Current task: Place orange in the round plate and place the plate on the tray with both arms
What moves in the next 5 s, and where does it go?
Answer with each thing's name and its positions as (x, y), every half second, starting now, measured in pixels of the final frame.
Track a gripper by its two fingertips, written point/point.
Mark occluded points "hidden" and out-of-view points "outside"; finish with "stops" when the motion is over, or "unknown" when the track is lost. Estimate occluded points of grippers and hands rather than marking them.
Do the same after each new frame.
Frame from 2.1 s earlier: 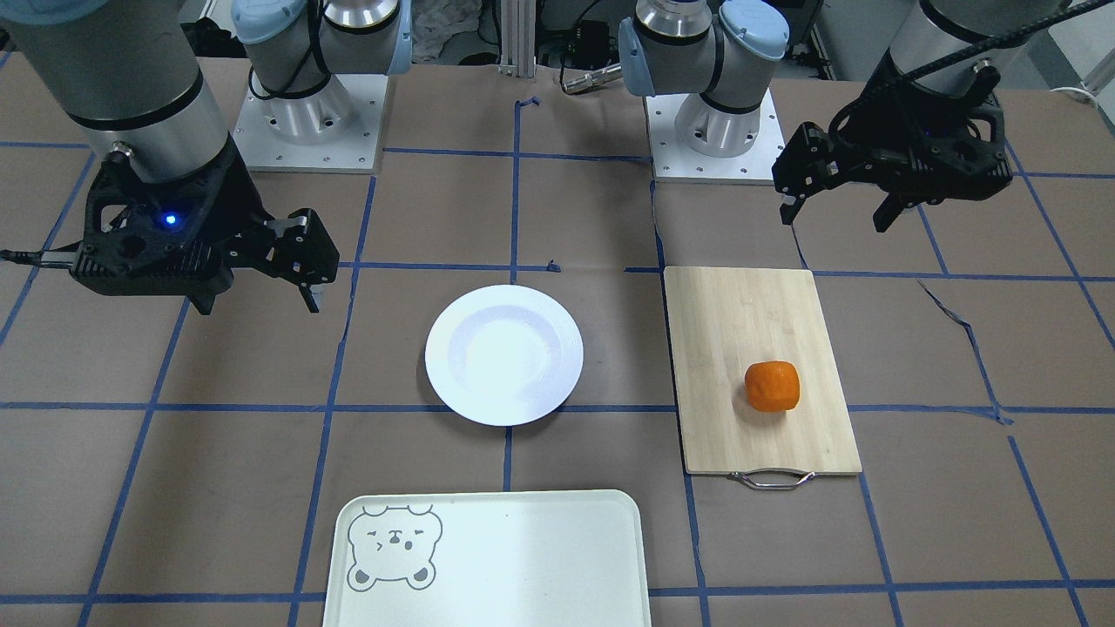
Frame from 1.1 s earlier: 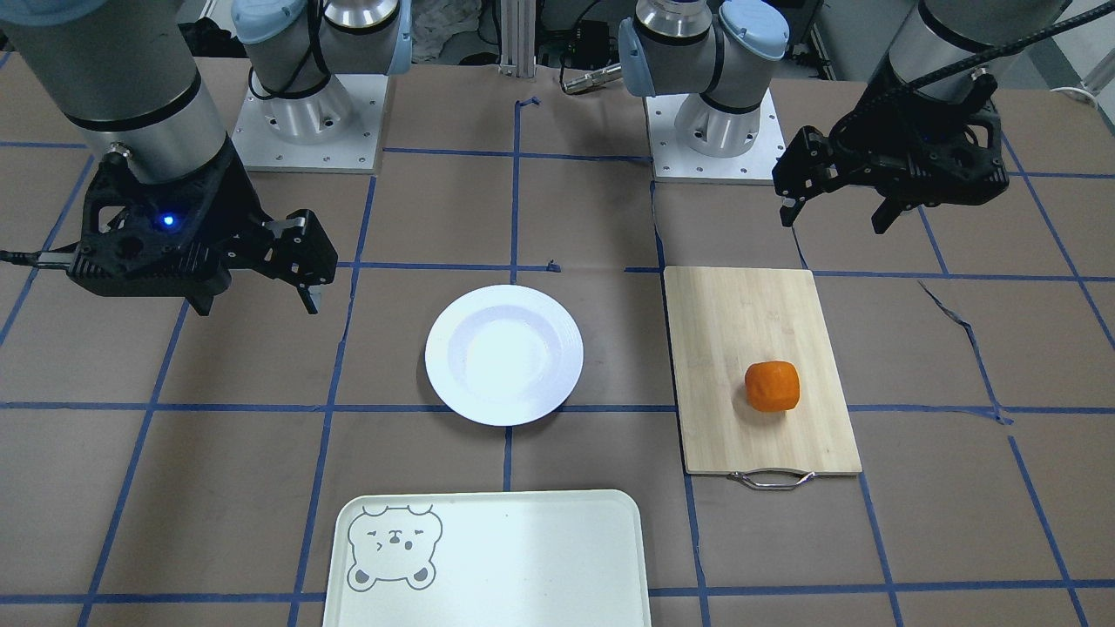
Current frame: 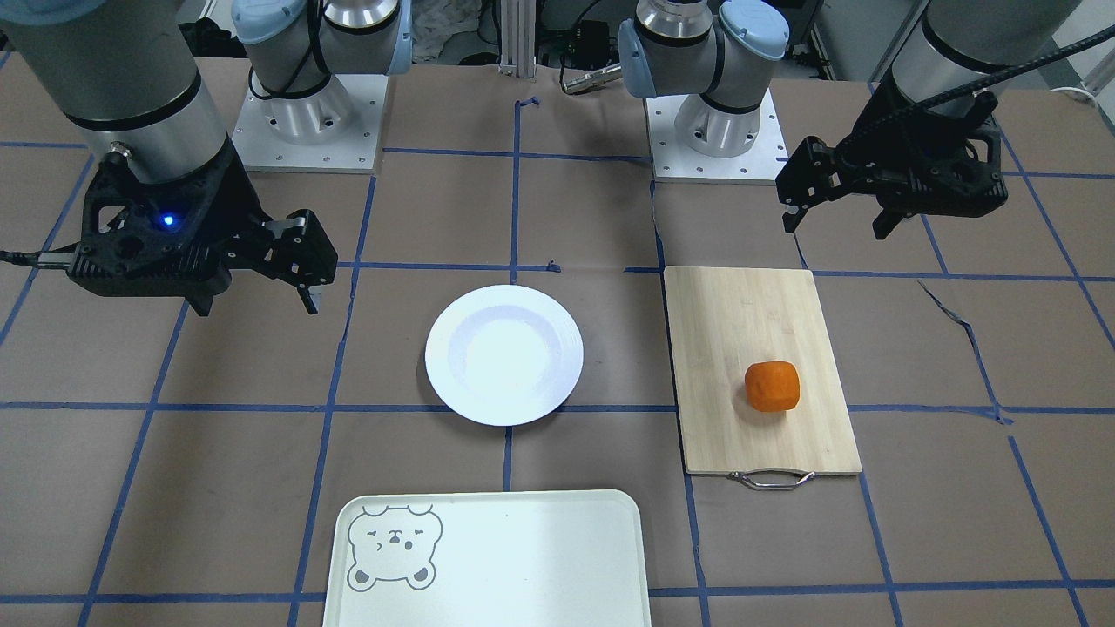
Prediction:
orange: (772, 385) (772, 385) (772, 385) (772, 385) (772, 385) (772, 385) (762, 393) (750, 403) (699, 404) (594, 390) (557, 384)
robot's left gripper: (870, 232)/(789, 227) (859, 243)/(781, 239) (844, 296)/(771, 293) (837, 329)/(770, 330) (814, 354)/(753, 355) (796, 370)/(739, 371) (791, 393)/(743, 395) (793, 400)/(747, 402) (720, 411)/(674, 421) (599, 381)/(552, 393) (557, 351)/(511, 363)

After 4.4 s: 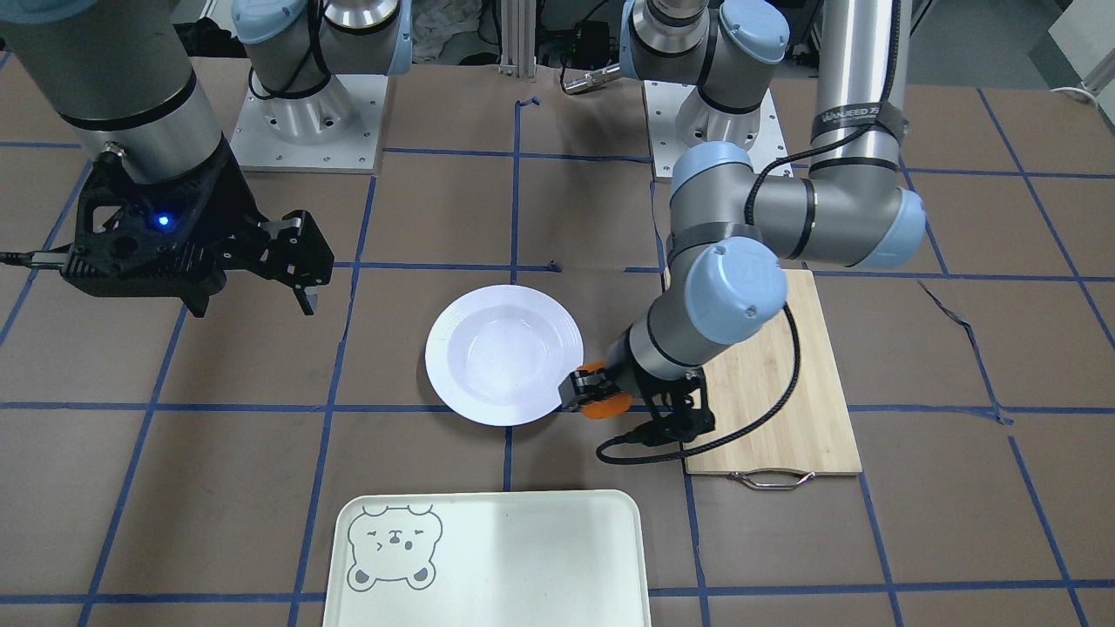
orange: (603, 392) (566, 385) (530, 379) (493, 373) (495, 373) (495, 373) (495, 373) (495, 373) (498, 378) (502, 384) (506, 389)
robot's left gripper: (624, 391)/(578, 403) (561, 356)/(514, 367) (557, 344)/(500, 357) (640, 363)/(578, 375) (828, 379)/(764, 394) (877, 359)/(811, 377) (864, 354)/(799, 372) (867, 352)/(803, 370) (875, 350)/(811, 368) (896, 341)/(827, 357) (901, 322)/(828, 333)
robot's right gripper: (308, 308)/(208, 309) (308, 307)/(208, 309) (308, 308)/(207, 310) (323, 321)/(226, 325) (369, 368)/(288, 374) (427, 366)/(365, 368) (460, 348)/(409, 348) (470, 343)/(422, 342) (477, 349)/(433, 350) (477, 348)/(451, 349) (471, 357)/(466, 357)

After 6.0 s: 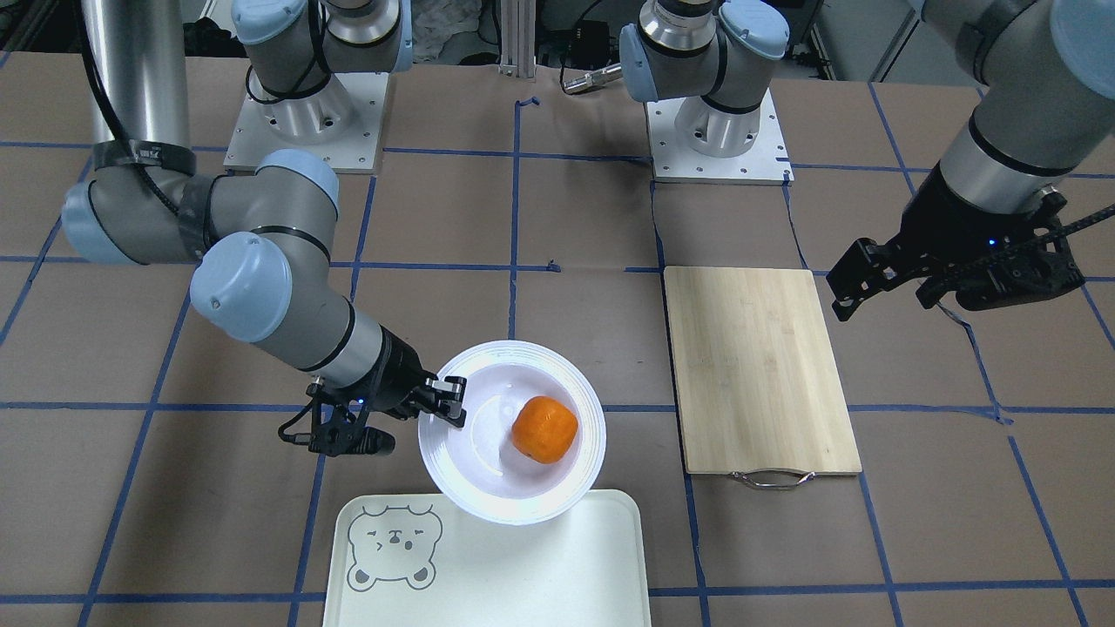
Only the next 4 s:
orange: (544, 428) (538, 484) (533, 540) (528, 595) (502, 586) (477, 576) stops
white round plate: (512, 432) (512, 484) (511, 536) (510, 588) stops
robot's left gripper: (915, 300)/(839, 313) (910, 289)/(833, 299) (914, 288)/(838, 299) (902, 289)/(825, 297) (876, 285)/(795, 287) (871, 282)/(788, 282) (865, 253)/(782, 252) stops
robot's right gripper: (463, 422)/(458, 422) (466, 543)/(461, 543) (464, 584)/(460, 583) (434, 591)/(398, 583) (381, 509)/(300, 500) (325, 300)/(227, 301) (314, 258)/(216, 259) stops

